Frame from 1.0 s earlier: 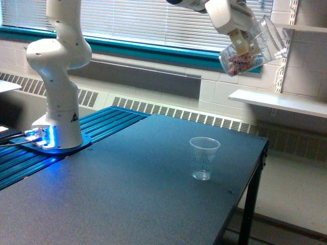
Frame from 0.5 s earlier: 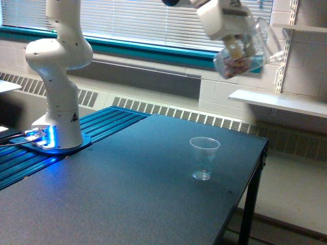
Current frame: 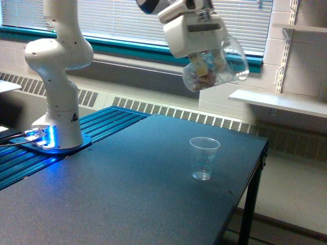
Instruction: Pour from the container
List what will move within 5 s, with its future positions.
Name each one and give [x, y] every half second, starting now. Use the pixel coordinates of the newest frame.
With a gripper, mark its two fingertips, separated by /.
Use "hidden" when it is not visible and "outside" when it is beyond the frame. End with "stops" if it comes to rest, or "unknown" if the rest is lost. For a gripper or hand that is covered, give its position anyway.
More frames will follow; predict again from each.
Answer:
clear plastic pitcher: [216, 65] [208, 66] [200, 81] [192, 90] [184, 100] [177, 112] [176, 113] [179, 112] [181, 115] stops
red and white candies: [204, 80] [198, 81] [190, 91] [183, 98] [175, 105] [167, 116] [166, 117] [170, 117] [171, 118] [171, 118] [175, 120]
gripper: [212, 71]/[214, 70] [204, 71]/[206, 71] [200, 85]/[201, 85] [191, 93]/[191, 92] [183, 102]/[184, 102] [173, 116]/[175, 115] [172, 117]/[174, 116] [176, 116]/[177, 115] [180, 115]/[182, 114] [176, 118]/[177, 118] [177, 117]/[178, 116]

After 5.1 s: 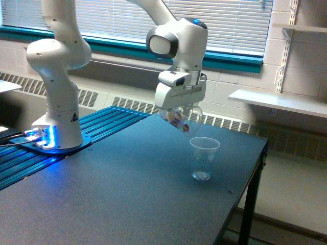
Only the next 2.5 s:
clear plastic pitcher: [181, 117] [186, 118] [189, 117] [191, 116] [194, 116] [195, 118]
red and white candies: [176, 121] [185, 127] [189, 134] [194, 144] [199, 156] [203, 168]
gripper: [177, 117]/[179, 116] [181, 118]/[183, 117] [185, 117]/[187, 116] [186, 116]/[187, 115] [190, 114]/[191, 113] [188, 117]/[190, 117]

